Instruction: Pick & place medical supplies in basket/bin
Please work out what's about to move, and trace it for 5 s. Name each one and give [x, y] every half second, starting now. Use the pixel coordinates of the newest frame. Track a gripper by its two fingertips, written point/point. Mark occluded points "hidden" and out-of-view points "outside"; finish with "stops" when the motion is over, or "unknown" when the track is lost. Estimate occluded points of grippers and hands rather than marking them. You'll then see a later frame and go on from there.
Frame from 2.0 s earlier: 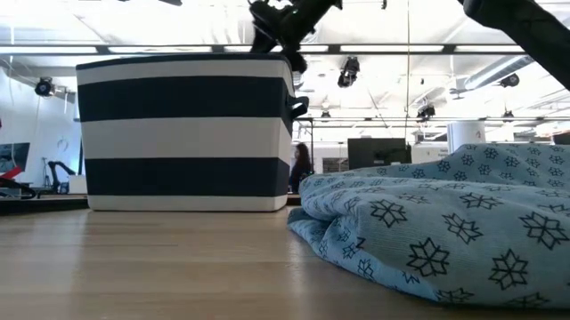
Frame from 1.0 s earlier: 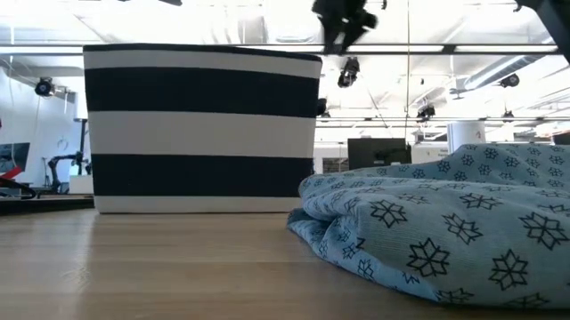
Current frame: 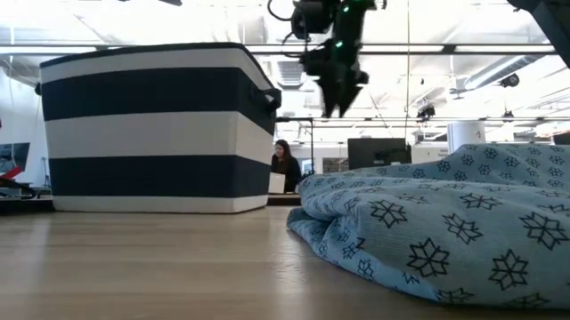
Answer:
robot's right gripper: [328, 118]/[340, 118] [365, 144]/[377, 151] [338, 195]/[361, 201] [359, 214]/[371, 215] [315, 104]/[319, 106] [239, 46]/[242, 50] [233, 59]/[248, 71] [329, 85]/[334, 92] [385, 141]/[387, 142] [419, 196]/[414, 189] [424, 221]/[426, 216]

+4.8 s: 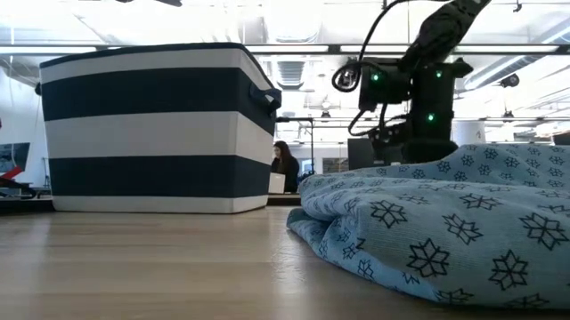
robot's right gripper: [424, 216]/[422, 209] [384, 186]/[390, 186] [292, 39]/[294, 40] [218, 53]/[223, 60] [283, 63]/[295, 73] [402, 153]/[409, 153] [429, 199]/[435, 196] [438, 216]/[445, 214] [364, 171]/[366, 173] [249, 46]/[252, 50] [229, 67]/[245, 80]

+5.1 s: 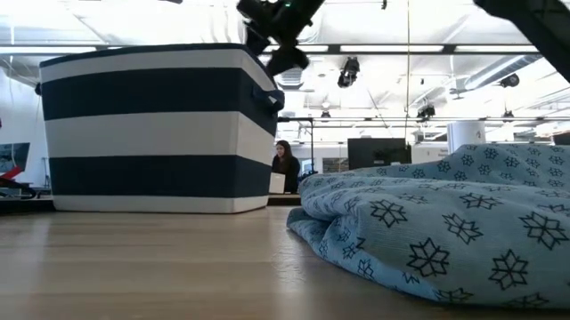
navy and white striped basket: [160, 129] [199, 127] [199, 127] [199, 127] [199, 127] [195, 126] [189, 125] [190, 125] [190, 125] [192, 126] [199, 128]
robot's left gripper: outside outside outside outside outside [153, 20]/outside [134, 13]/outside outside outside [56, 16]/outside [145, 118]/[132, 95]
robot's right gripper: [241, 69]/[258, 82] [287, 44]/[303, 57] [404, 130]/[428, 135] [401, 164]/[428, 169] [395, 157]/[421, 162] [396, 158]/[421, 162] [396, 158]/[422, 163] [396, 157]/[423, 163] [403, 161]/[431, 164] [410, 163]/[437, 165] [412, 164]/[438, 167]

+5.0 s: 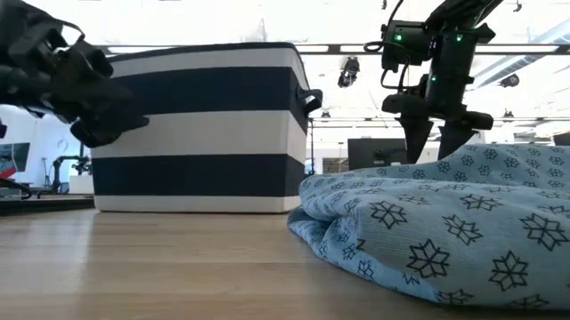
red bandage roll: hidden hidden hidden hidden [419, 152] [345, 96] hidden hidden hidden hidden hidden
robot's left gripper: [145, 118]/[132, 95] [151, 130]/[143, 110] [145, 85]/[131, 60] [135, 78]/[113, 49] stops
robot's right gripper: [412, 164]/[438, 167] [413, 164]/[438, 167] [428, 174]/[456, 173] [436, 207]/[461, 202] [444, 206]/[455, 204] [337, 62]/[342, 67] [255, 79]/[264, 85] [259, 68]/[278, 73] [291, 30]/[309, 36] [420, 103]/[423, 103] [512, 181]/[494, 178]

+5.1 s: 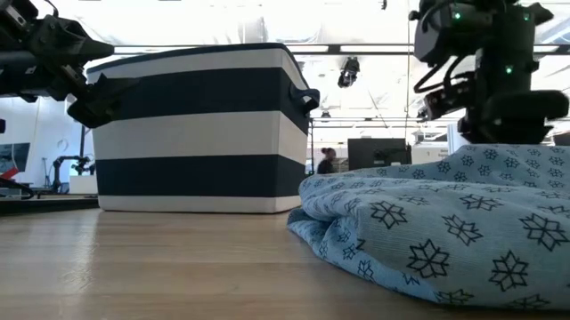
navy and white striped basket: [201, 129] [201, 129] [201, 129] [201, 129] [208, 129] [225, 127] [238, 125] stops
robot's right gripper: [504, 188]/[487, 183] [509, 220]/[494, 208] [417, 170]/[426, 178] [283, 28]/[293, 43] [275, 73]/[293, 79] [362, 94]/[382, 96] [380, 84]/[403, 88] [501, 180]/[527, 174] [520, 213]/[539, 206] [426, 165]/[443, 169] [309, 44]/[320, 56]

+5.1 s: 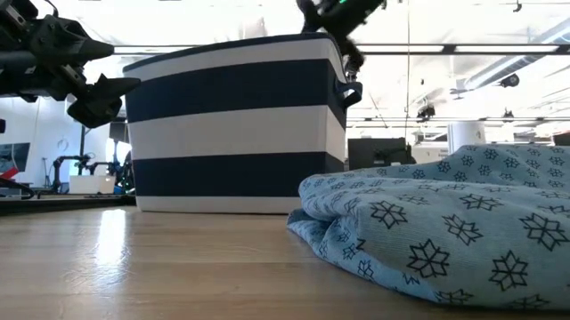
navy and white striped basket: [238, 125] [238, 125] [238, 125] [238, 125] [238, 125] [248, 133] stops
robot's right gripper: [293, 55]/[306, 66] [292, 71]/[314, 71] [383, 73]/[408, 65] [374, 139]/[399, 147] [319, 118]/[340, 144] [346, 133]/[371, 145] [462, 192]/[483, 190] [504, 220]/[526, 213] [415, 142]/[433, 149] [390, 0]/[386, 35] [442, 14]/[432, 51]

